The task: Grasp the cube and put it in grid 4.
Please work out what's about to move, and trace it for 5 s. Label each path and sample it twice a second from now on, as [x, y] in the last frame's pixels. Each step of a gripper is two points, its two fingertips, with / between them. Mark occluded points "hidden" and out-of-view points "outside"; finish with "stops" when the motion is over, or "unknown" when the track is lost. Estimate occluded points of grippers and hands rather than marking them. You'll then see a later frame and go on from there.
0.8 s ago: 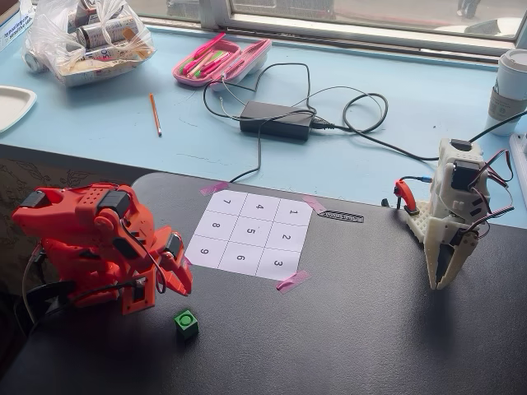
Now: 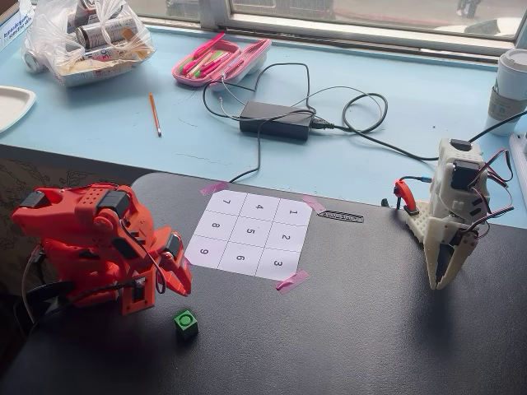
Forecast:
green cube: [186, 324] [186, 324] [186, 324] [186, 324] [186, 325] [189, 322] [205, 302] [221, 282] hidden [259, 181] [254, 197]
left red gripper: [186, 295]/[190, 293] [183, 293]/[198, 291] [180, 291]/[206, 289] [177, 292]/[211, 291] [174, 305]/[207, 313] [175, 313]/[206, 326] [192, 297]/[218, 307] [209, 281]/[231, 287] [254, 202]/[273, 201] [250, 186]/[268, 182] [247, 202]/[264, 197]

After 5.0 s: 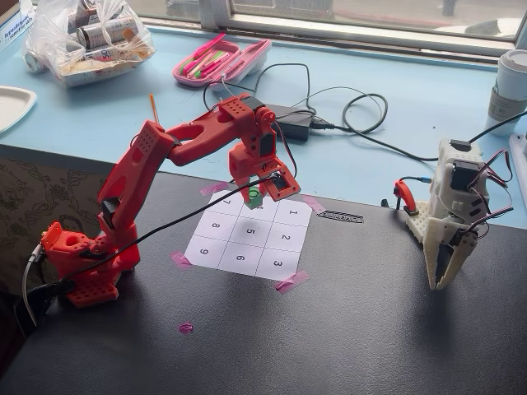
left red gripper: [247, 202]/[264, 197] [249, 206]/[267, 200] [258, 195]/[278, 188] [265, 179]/[284, 171] [241, 190]/[249, 185] [212, 254]/[216, 251] [208, 286]/[211, 283] [194, 293]/[198, 290] stops

